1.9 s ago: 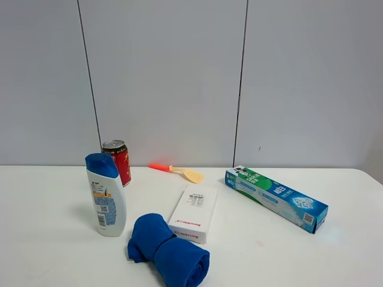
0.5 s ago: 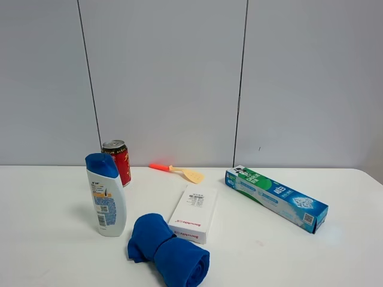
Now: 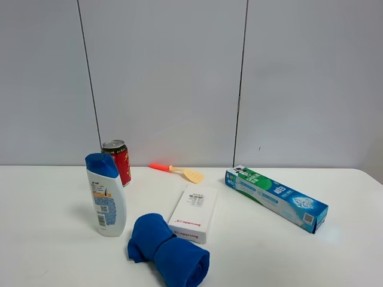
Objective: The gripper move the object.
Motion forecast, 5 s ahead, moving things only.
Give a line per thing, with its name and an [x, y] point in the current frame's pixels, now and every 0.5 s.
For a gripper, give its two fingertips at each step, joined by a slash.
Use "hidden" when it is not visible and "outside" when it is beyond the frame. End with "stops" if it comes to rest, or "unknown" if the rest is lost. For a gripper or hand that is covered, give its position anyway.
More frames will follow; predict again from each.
blue and green toothpaste box: [276, 198] [276, 198] [276, 198] [276, 198] [276, 198] [276, 198] [276, 198] [276, 198] [276, 198] [274, 199] [274, 163]
black robot gripper: outside outside outside [303, 118]/[339, 113] [278, 156]/[306, 146] [257, 165]/[286, 151] [256, 180]/[284, 162] [256, 201]/[281, 182] [256, 206]/[280, 188] [258, 205]/[277, 191] [260, 168]/[276, 156]

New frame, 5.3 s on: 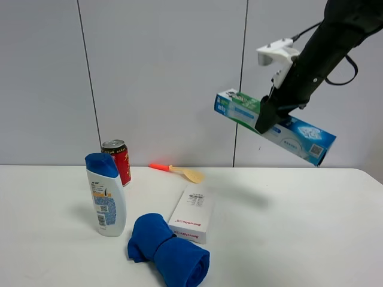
blue and green toothpaste box: [275, 127] [232, 82] [189, 103] [147, 123] [138, 143] [130, 162] [127, 170] [128, 175] [120, 189] [117, 196] [117, 196]
black robot gripper: [260, 132]/[277, 121] [223, 93]/[240, 84] [181, 114]/[195, 106] [142, 136]/[152, 129] [134, 156]/[145, 148] [127, 176]/[138, 167] [125, 184]/[137, 175] [126, 189]/[138, 180] [119, 180]/[130, 171] [114, 172]/[124, 162] [107, 133]/[117, 122]

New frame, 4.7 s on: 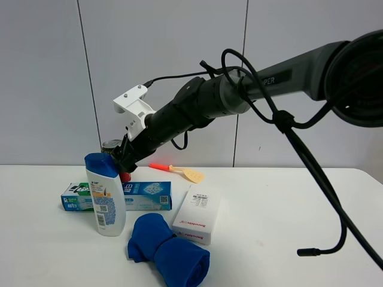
black robot gripper: [112, 170]/[122, 160] [104, 101]/[114, 91] [102, 11]/[114, 4] outside [215, 9]/[257, 1] outside outside outside outside outside outside

